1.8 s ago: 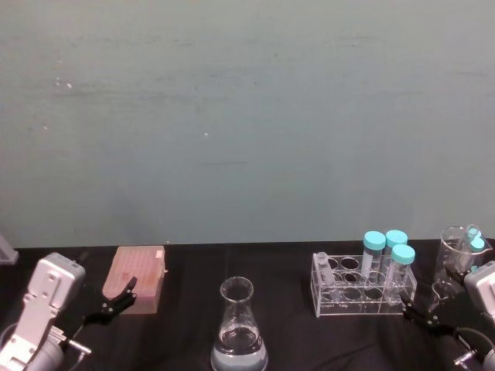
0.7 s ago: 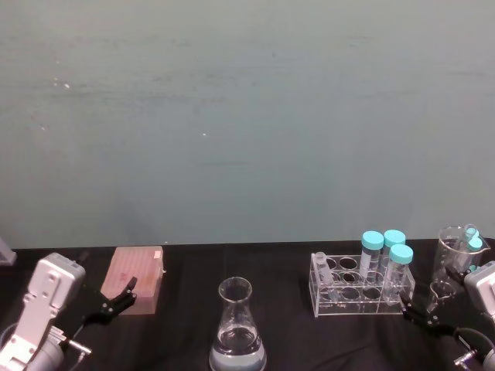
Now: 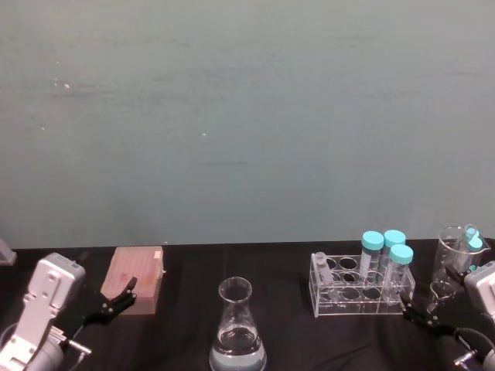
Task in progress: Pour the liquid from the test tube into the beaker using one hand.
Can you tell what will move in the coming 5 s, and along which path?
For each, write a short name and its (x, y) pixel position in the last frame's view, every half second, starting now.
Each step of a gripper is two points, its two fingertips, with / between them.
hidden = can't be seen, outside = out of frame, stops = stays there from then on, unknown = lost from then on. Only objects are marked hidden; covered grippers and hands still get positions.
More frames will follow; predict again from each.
right gripper: (402, 294)/(448, 267) (384, 302)/(428, 273) (340, 296)/(377, 262) (323, 288)/(361, 255) (306, 280)/(345, 248) (302, 280)/(338, 250) (301, 282)/(337, 254) (304, 280)/(335, 256) (311, 275)/(333, 259) (314, 272)/(333, 260) (317, 269)/(333, 261)

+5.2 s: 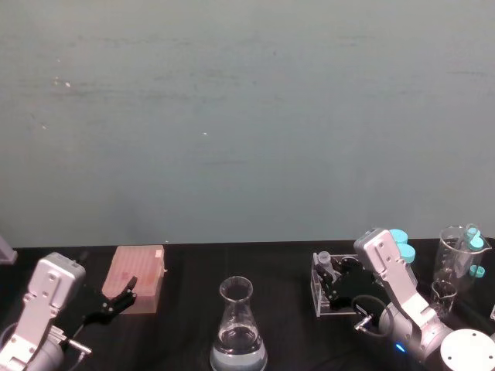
clear uncapped test tube: (329, 277) (323, 265) (320, 252) (309, 247) (290, 251) (279, 252) (273, 254) (270, 255) (267, 255) stops
right gripper: (318, 268)/(333, 261) (310, 256)/(327, 251) (306, 241)/(323, 235) (293, 239)/(306, 230) (274, 253)/(280, 237) (265, 259)/(265, 241) (263, 264)/(261, 246) (261, 267)/(258, 249) (259, 268)/(256, 250) stops

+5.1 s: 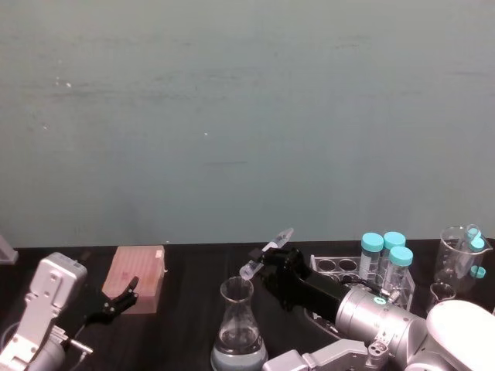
clear uncapped test tube: (266, 254) (263, 253) (263, 250) (263, 249) (268, 244) (286, 237) (315, 242) (338, 248) (340, 255) (338, 259) (336, 266)
right gripper: (259, 268)/(253, 252) (257, 267)/(250, 253) (257, 266)/(248, 252) (258, 265)/(247, 252) (262, 257)/(254, 242) (277, 241)/(277, 225) (303, 238)/(313, 229) (325, 237)/(343, 234) (328, 244)/(345, 241) (327, 250)/(345, 247) (325, 259)/(343, 256)

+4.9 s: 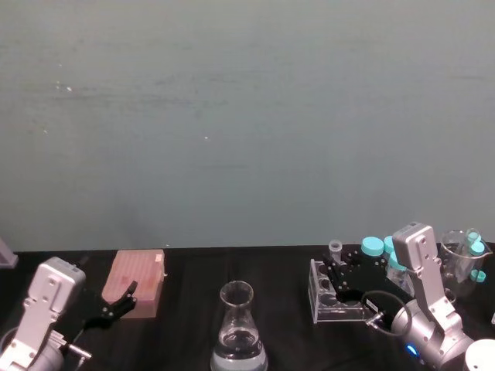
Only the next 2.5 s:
clear uncapped test tube: (336, 265) (333, 269) (332, 270) (329, 273) (326, 276) (325, 277)
right gripper: (326, 259)/(344, 256) (322, 261)/(340, 258) (320, 262)/(340, 257) (315, 263)/(343, 251) (310, 264)/(345, 244) (307, 265)/(346, 240)

